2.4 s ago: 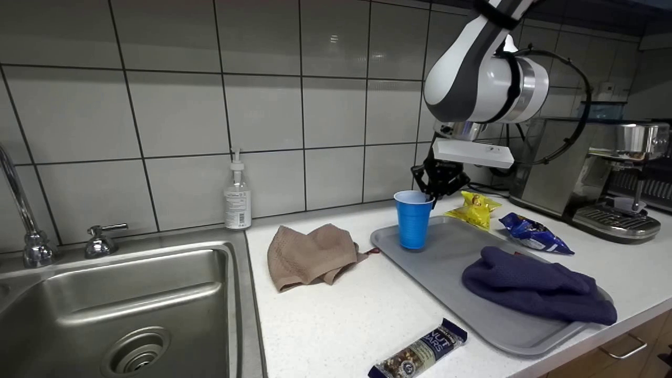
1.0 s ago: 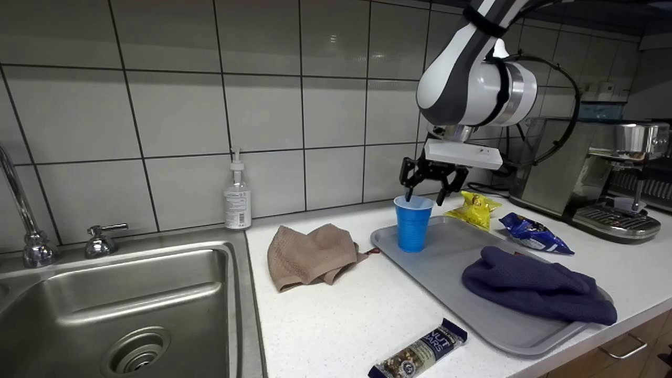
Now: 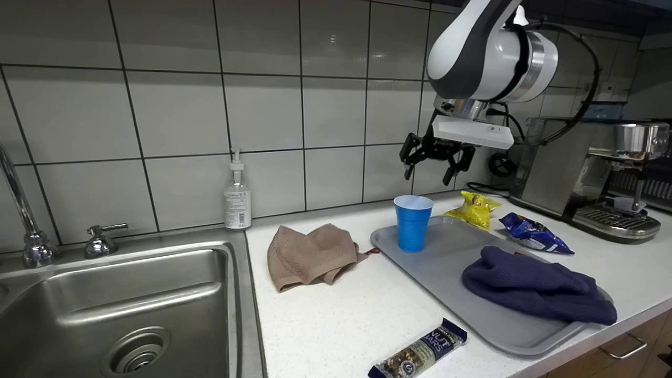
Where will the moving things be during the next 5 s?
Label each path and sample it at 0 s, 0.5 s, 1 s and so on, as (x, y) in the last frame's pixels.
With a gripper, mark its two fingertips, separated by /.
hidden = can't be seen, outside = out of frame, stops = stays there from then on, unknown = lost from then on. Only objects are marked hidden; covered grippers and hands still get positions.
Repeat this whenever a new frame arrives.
gripper: (443, 183)/(408, 179) (437, 184)/(402, 183) (431, 190)/(396, 191) (428, 191)/(395, 193) (420, 197)/(394, 207) (419, 214)/(406, 232) (426, 230)/(427, 255) (425, 240)/(434, 272) (417, 249)/(430, 286) (413, 272)/(430, 315) (413, 290)/(431, 336)

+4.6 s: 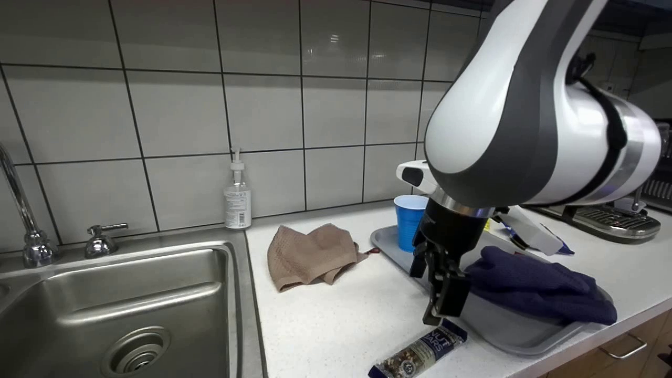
wrapped nut bar: (419, 354) (419, 354) (419, 354) (418, 353) (415, 346) (410, 331) (406, 309) (413, 283) (434, 282) (446, 283) (454, 273)
gripper: (413, 277)/(431, 320) (413, 292)/(432, 339) (414, 302)/(435, 351) (416, 307)/(437, 357) (418, 320)/(430, 351) (418, 326)/(425, 342) (407, 300)/(412, 314) (421, 278)/(422, 290) (446, 280)/(443, 290) (456, 283)/(450, 293) (465, 271)/(458, 279)

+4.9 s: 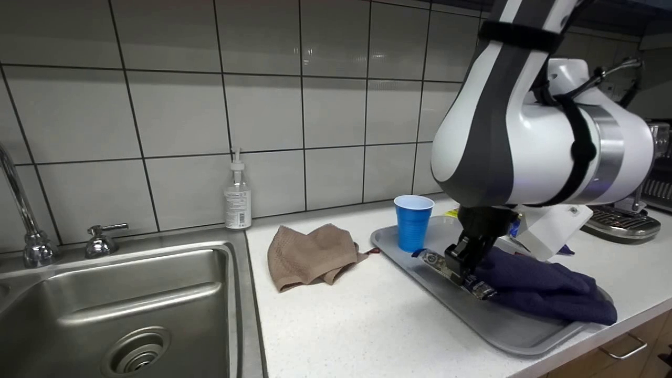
wrapped nut bar: (455, 274) (448, 267) (448, 270) (449, 273) (449, 275) (448, 276) (447, 277) (447, 278) (448, 283) stops
gripper: (465, 273)/(458, 280) (458, 267)/(449, 273) (449, 267)/(441, 273) (457, 269)/(448, 275) (461, 273)/(452, 279) (457, 275)/(448, 281) (455, 274)/(446, 280) (456, 277)/(447, 283) (460, 271)/(440, 283) (457, 235)/(426, 249) (461, 203)/(429, 213)

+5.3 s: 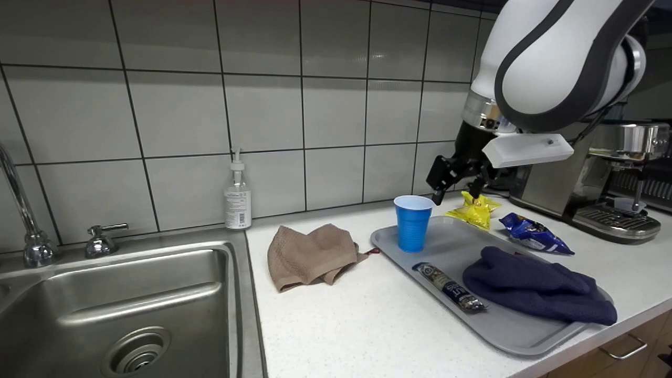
gripper: (470, 195)/(437, 203) (497, 191)/(461, 196) (531, 194)/(492, 197) (547, 199)/(507, 202) (547, 199)/(507, 202) (547, 201)/(507, 204) (554, 203)/(513, 206) (560, 206)/(519, 209) (557, 211)/(519, 215) (560, 216)/(521, 220) (563, 221)/(524, 225)

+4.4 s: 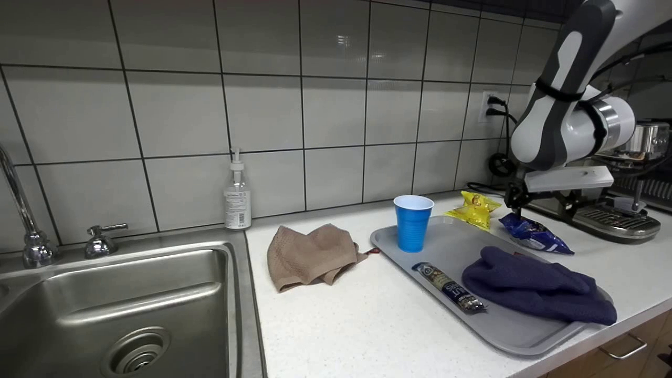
blue chip bag: (534, 234) (536, 235) (537, 235) (538, 235) (540, 235) (541, 234) (543, 234) (545, 235) (548, 235) (550, 235) (547, 226)
gripper: (559, 215)/(520, 219) (562, 219)/(523, 224) (566, 226)/(527, 231) (566, 224)/(527, 229) (568, 219)/(529, 224) (571, 217)/(532, 223) (574, 218)/(535, 224) (575, 221)/(536, 226) (563, 226)/(547, 229) (556, 228)/(555, 228) (553, 219)/(553, 219)

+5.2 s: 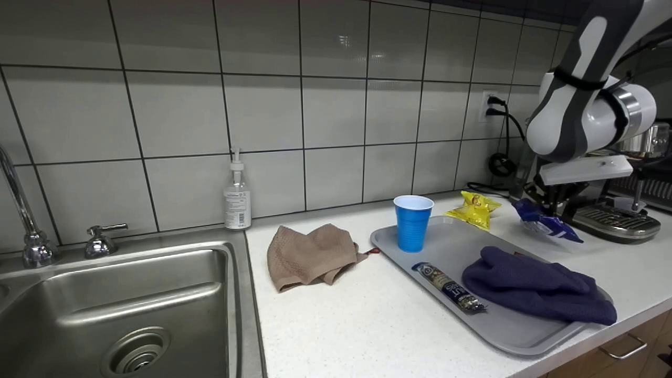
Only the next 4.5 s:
blue chip bag: (545, 220) (532, 214) (512, 213) (492, 217) (481, 222) (474, 226) (468, 234) stops
gripper: (551, 214)/(551, 214) (539, 206)/(538, 206) (517, 204)/(517, 204) (498, 208)/(498, 208) (488, 214)/(487, 214) (481, 220)/(481, 220) (481, 220)/(473, 222) (502, 211)/(474, 215) (523, 208)/(489, 213) (540, 211)/(508, 218)

